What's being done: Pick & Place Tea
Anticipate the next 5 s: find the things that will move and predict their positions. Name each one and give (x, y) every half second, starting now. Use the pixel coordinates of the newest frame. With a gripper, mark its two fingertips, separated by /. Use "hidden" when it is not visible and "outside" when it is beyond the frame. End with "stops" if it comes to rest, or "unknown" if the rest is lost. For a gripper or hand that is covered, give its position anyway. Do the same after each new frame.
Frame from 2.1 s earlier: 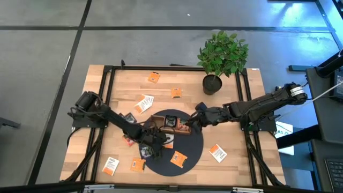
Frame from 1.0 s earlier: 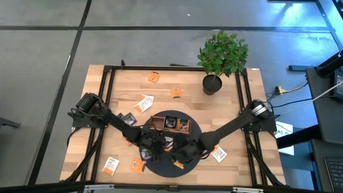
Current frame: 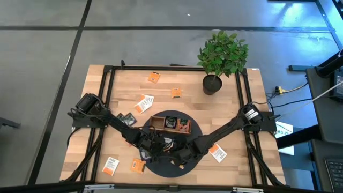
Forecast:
robot's left gripper: (163, 150)/(164, 152) (164, 149)/(164, 152) (164, 149)/(164, 152) (164, 149)/(164, 152) (164, 148)/(164, 151) (164, 150)/(164, 153) (165, 135)/(165, 138) (165, 137)/(165, 141) (164, 137)/(164, 141) (163, 141)/(162, 145) (161, 143)/(160, 143)
robot's right gripper: (170, 151)/(175, 149) (176, 154)/(181, 152) (170, 150)/(175, 148) (167, 148)/(172, 147) (169, 147)/(170, 147) (172, 148)/(172, 148) (176, 151)/(176, 151) (174, 148)/(174, 148) (172, 145)/(172, 145) (169, 143)/(169, 143) (169, 143)/(169, 142)

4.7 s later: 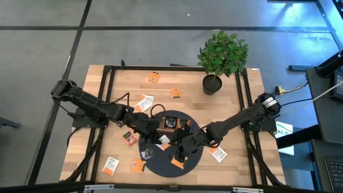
white and orange tea packet: (163, 143) (163, 142) (160, 128) (159, 118) (158, 117) (158, 118) (158, 119) (158, 120) (158, 120) hidden (158, 120)
robot's left gripper: (162, 142)/(161, 144) (161, 142)/(161, 142) (159, 129)/(159, 129) (155, 114)/(155, 114) (155, 116)/(155, 116) (156, 115)/(156, 115) (156, 115)/(156, 116) (155, 113)/(155, 116) (158, 113)/(158, 116) (170, 139)/(170, 142) (173, 150)/(172, 153)
robot's right gripper: (169, 143)/(169, 143) (169, 143)/(169, 141) (180, 130)/(181, 124) (184, 115)/(186, 109) (183, 108)/(186, 102) (183, 108)/(186, 102) (183, 108)/(186, 102) (183, 108)/(186, 102) (183, 111)/(186, 106) (182, 115)/(185, 110) (183, 126)/(186, 122)

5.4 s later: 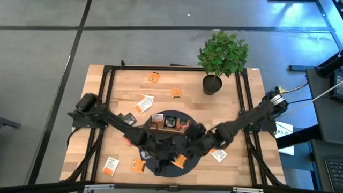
white and orange tea packet: (157, 120) (157, 120) (157, 120) (157, 122) (157, 122) (157, 122) (158, 122) (162, 121) stops
wooden tea organizer box: (169, 125) (169, 125) (169, 125) (170, 126) (170, 126) (170, 126) (171, 126) (174, 127) stops
robot's right gripper: (181, 144)/(184, 139) (180, 157)/(183, 152) (183, 160)/(186, 156) (184, 161)/(187, 157) (183, 160)/(187, 156) (184, 160)/(187, 156) (186, 165)/(189, 161) (186, 167)/(190, 165) (182, 171)/(186, 170) (182, 168)/(185, 167) (182, 165)/(185, 164)

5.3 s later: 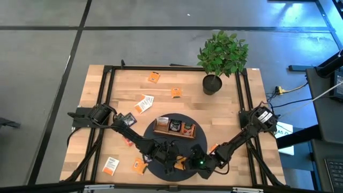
orange and red tea packet: (182, 163) (182, 164) (184, 161) (185, 150) (184, 140) (183, 137) (179, 137) (177, 139) (176, 140) stops
robot's left gripper: (174, 160)/(174, 163) (176, 159)/(176, 162) (181, 155)/(180, 158) (179, 142)/(179, 146) (178, 130)/(178, 133) (179, 125)/(179, 127) (177, 131)/(176, 132) (176, 129)/(175, 131) (173, 135)/(172, 137) (171, 138)/(171, 139) (170, 139)/(170, 139)
robot's right gripper: (182, 163)/(185, 161) (184, 164)/(184, 164) (187, 160)/(187, 160) (187, 154)/(187, 154) (188, 140)/(188, 140) (185, 136)/(185, 136) (180, 132)/(180, 133) (179, 136)/(179, 136) (178, 135)/(178, 135) (178, 138)/(177, 138) (180, 143)/(179, 142)

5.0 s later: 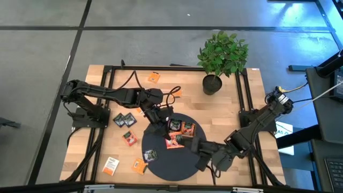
orange and red tea packet: (175, 140) (179, 135) (192, 131) (186, 125) (185, 127) (183, 129) (183, 130) (184, 129) stops
robot's left gripper: (170, 139)/(170, 139) (175, 133)/(174, 133) (188, 131)/(188, 132) (183, 123)/(183, 124) (180, 127)/(180, 127) (180, 129)/(179, 130) (180, 128)/(179, 130) (175, 129)/(174, 134) (172, 127)/(172, 132) stops
robot's right gripper: (180, 143)/(179, 142) (199, 131)/(199, 125) (200, 130)/(202, 124) (202, 140)/(203, 134) (191, 130)/(192, 124) (184, 131)/(185, 127) (185, 129)/(185, 129) (194, 127)/(194, 126) (191, 129)/(191, 129) stops

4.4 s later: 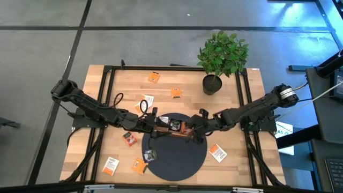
robot's left gripper: (172, 127)/(172, 133) (172, 128)/(171, 133) (172, 127)/(171, 132) (172, 127)/(171, 132) (172, 127)/(171, 132) (172, 127)/(171, 132) (168, 136)/(167, 141) (148, 151)/(148, 155) (146, 152)/(146, 157) (147, 153)/(147, 157) (149, 152)/(149, 156)
robot's right gripper: (190, 128)/(190, 128) (190, 130)/(190, 129) (190, 130)/(190, 129) (189, 132)/(189, 132) (188, 133)/(188, 132) (192, 131)/(193, 128) (183, 130)/(183, 126) (169, 140)/(170, 136) (177, 154)/(178, 151) (186, 144)/(188, 141) (187, 139)/(189, 136)

